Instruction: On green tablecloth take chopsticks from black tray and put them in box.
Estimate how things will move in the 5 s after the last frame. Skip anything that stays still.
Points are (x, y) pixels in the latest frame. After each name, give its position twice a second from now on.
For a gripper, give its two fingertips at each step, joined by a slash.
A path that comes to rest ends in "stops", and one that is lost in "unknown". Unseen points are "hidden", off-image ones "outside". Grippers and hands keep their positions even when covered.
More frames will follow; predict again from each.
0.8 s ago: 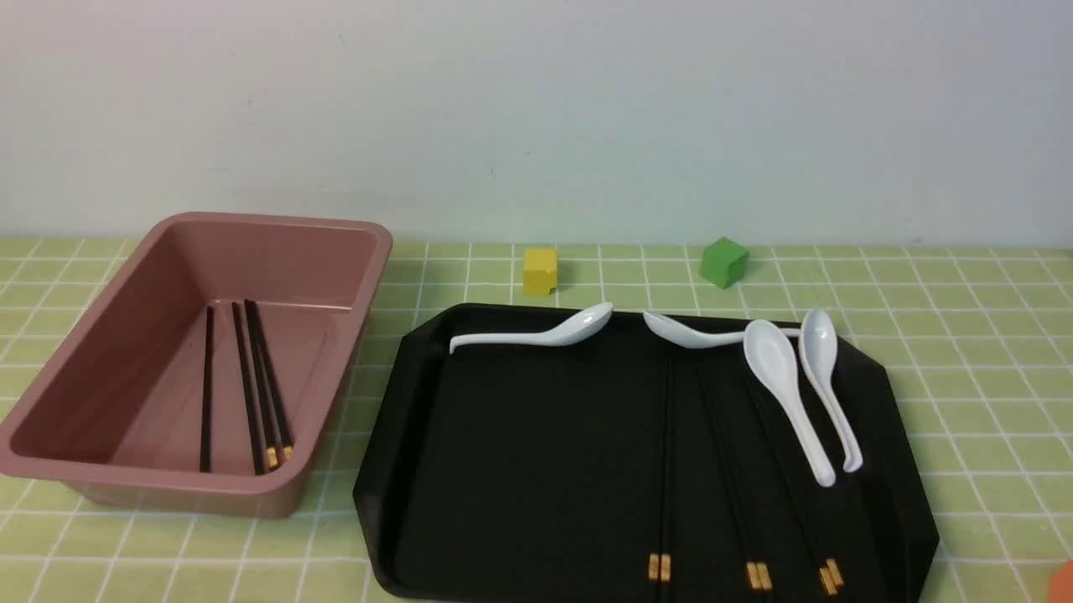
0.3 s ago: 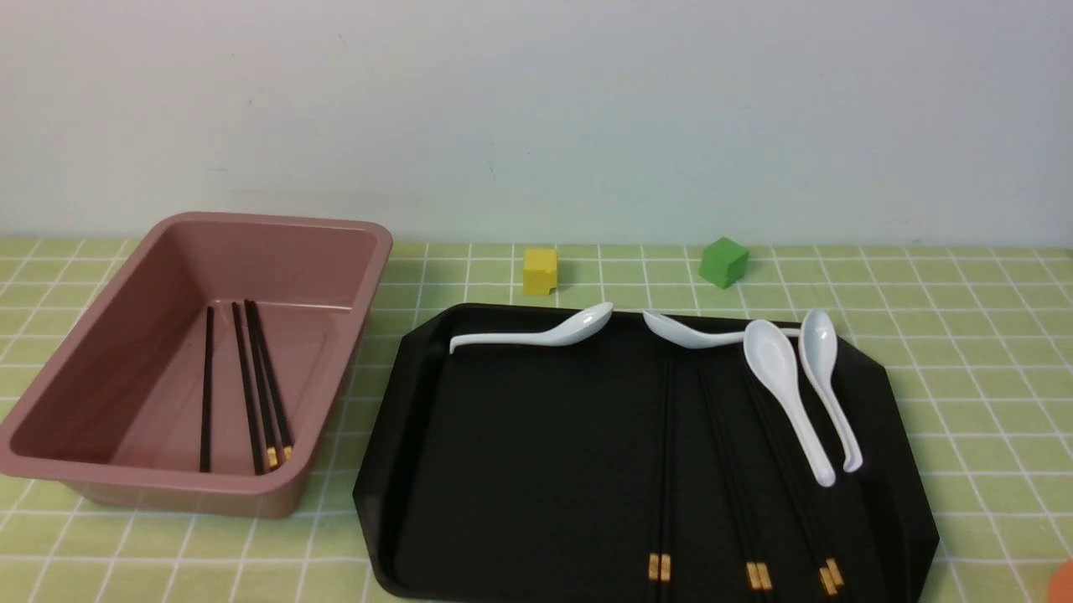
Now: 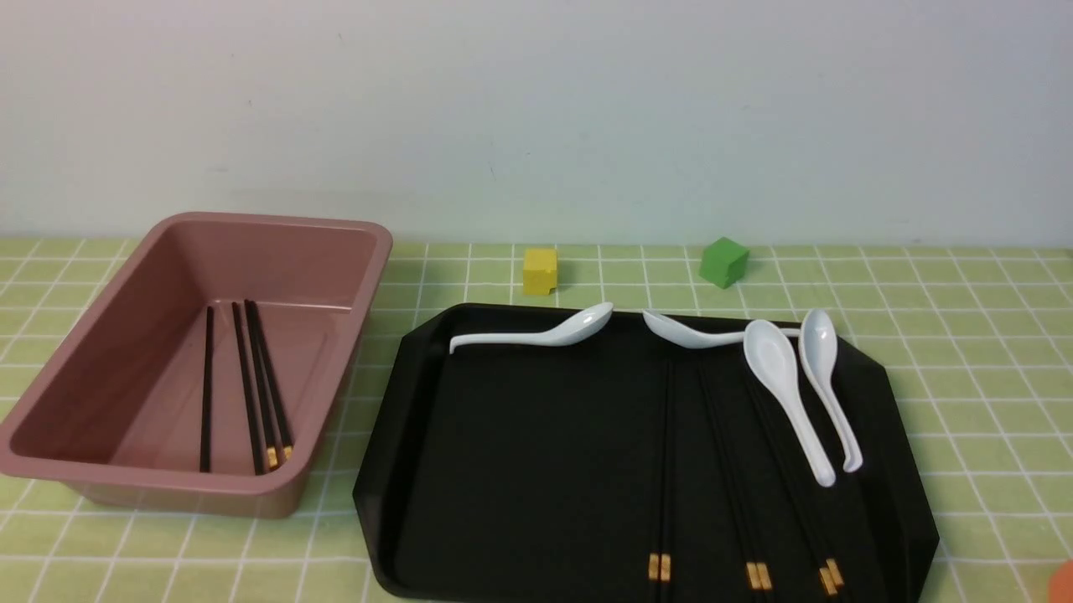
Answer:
pair of black chopsticks with gold bands: (666, 479) (666, 479) (666, 479) (666, 479) (666, 479) (666, 479) (666, 479) (662, 466) (434, 287) (235, 309) (201, 392)
robot's right gripper: outside outside outside outside (1060, 502)/(1062, 503) (703, 556)/(705, 556) (628, 520)/(674, 523) (623, 532)/(650, 534) (418, 283)/(439, 289) (230, 342)/(277, 347) (493, 95)/(493, 95)

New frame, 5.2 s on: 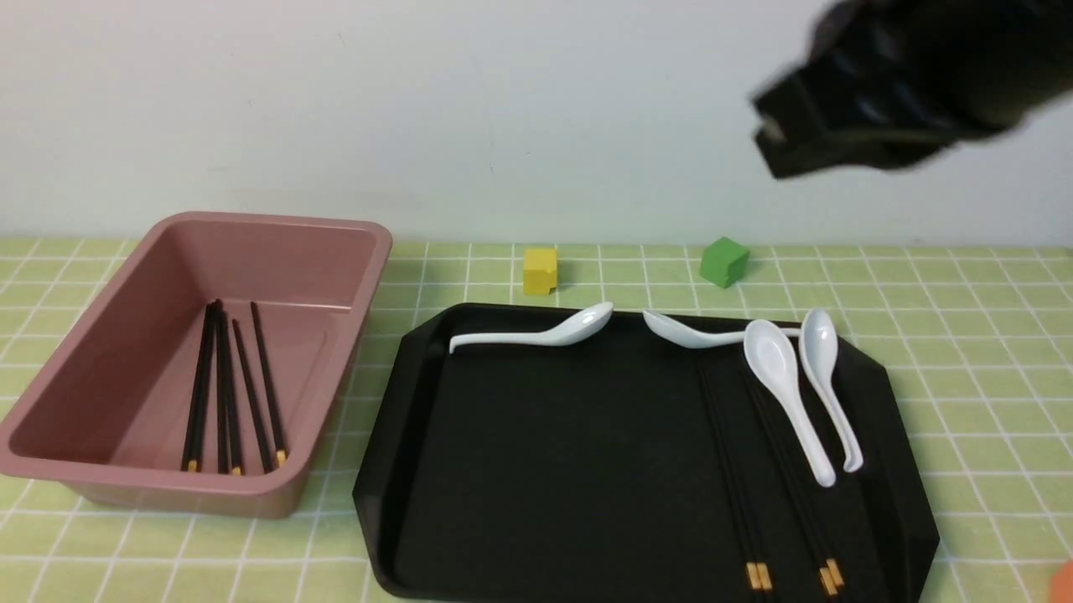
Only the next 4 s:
robot's right gripper: (706, 113)/(706, 113) (820, 308)/(821, 308) (818, 321)/(821, 319) (1034, 418)/(1040, 415) outside outside stops

